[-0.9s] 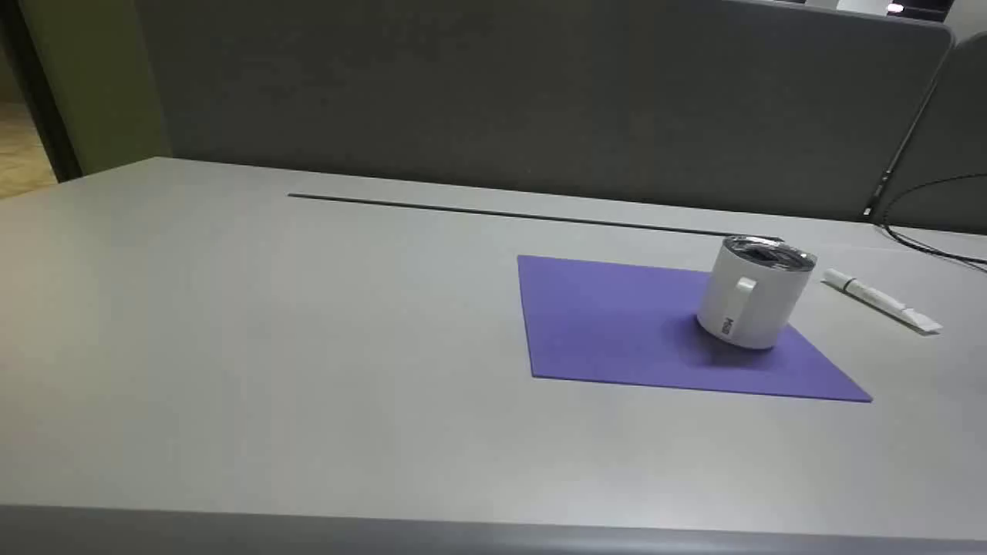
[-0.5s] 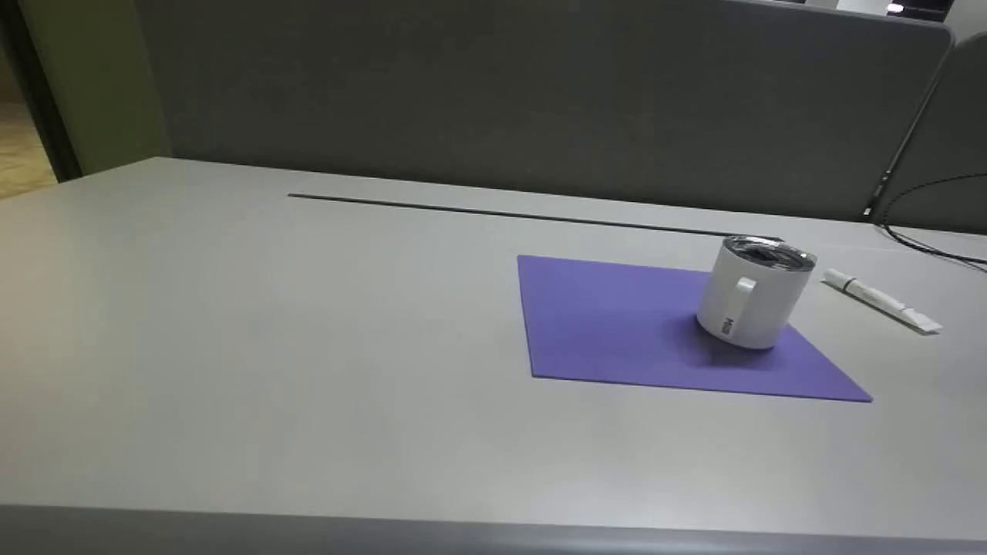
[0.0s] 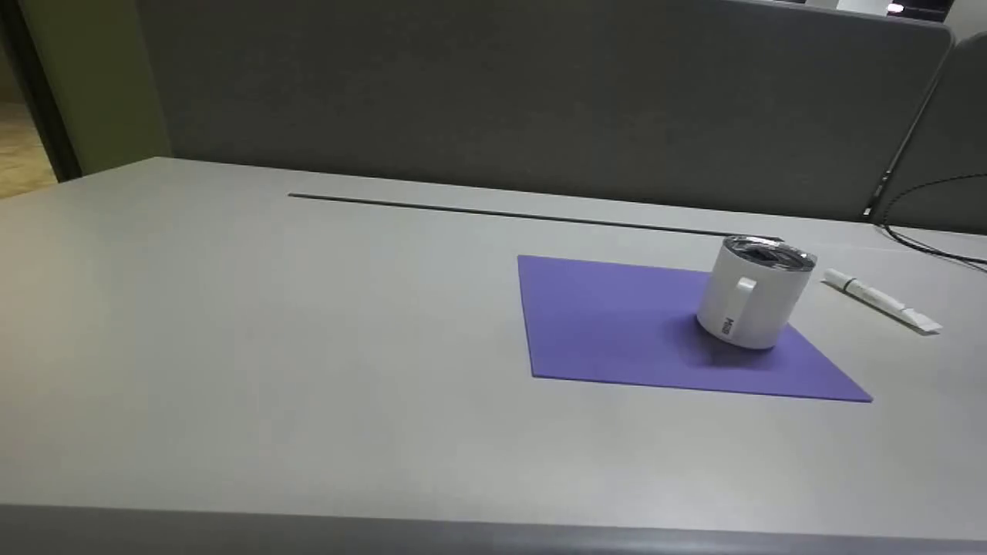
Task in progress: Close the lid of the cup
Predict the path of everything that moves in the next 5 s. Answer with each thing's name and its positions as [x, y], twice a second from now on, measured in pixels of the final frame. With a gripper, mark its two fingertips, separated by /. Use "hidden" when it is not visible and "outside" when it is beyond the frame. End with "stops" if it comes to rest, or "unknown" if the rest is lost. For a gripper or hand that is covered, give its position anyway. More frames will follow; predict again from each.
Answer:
black robot gripper: outside outside [836, 86]/[851, 86] [834, 91]/[850, 91] [821, 128]/[837, 130] [799, 201]/[813, 203] [793, 234]/[806, 236] [785, 245]/[797, 246] [777, 251]/[790, 253] [769, 254]/[782, 256] [763, 254]/[775, 255]

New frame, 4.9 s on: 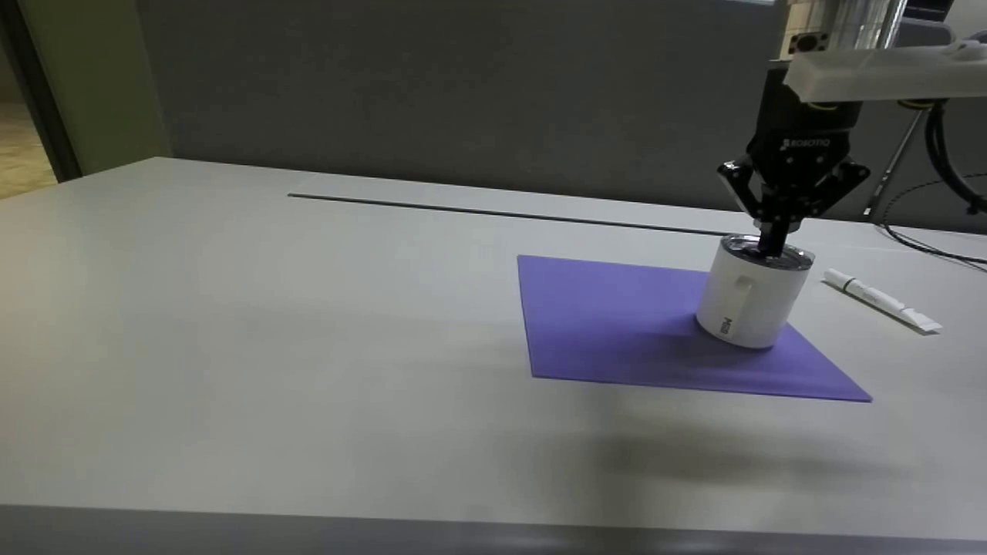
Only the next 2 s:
black robot gripper: [763, 254]/[776, 256] [761, 250]/[774, 251] [745, 200]/[770, 200] [735, 172]/[800, 172] [726, 148]/[827, 148]

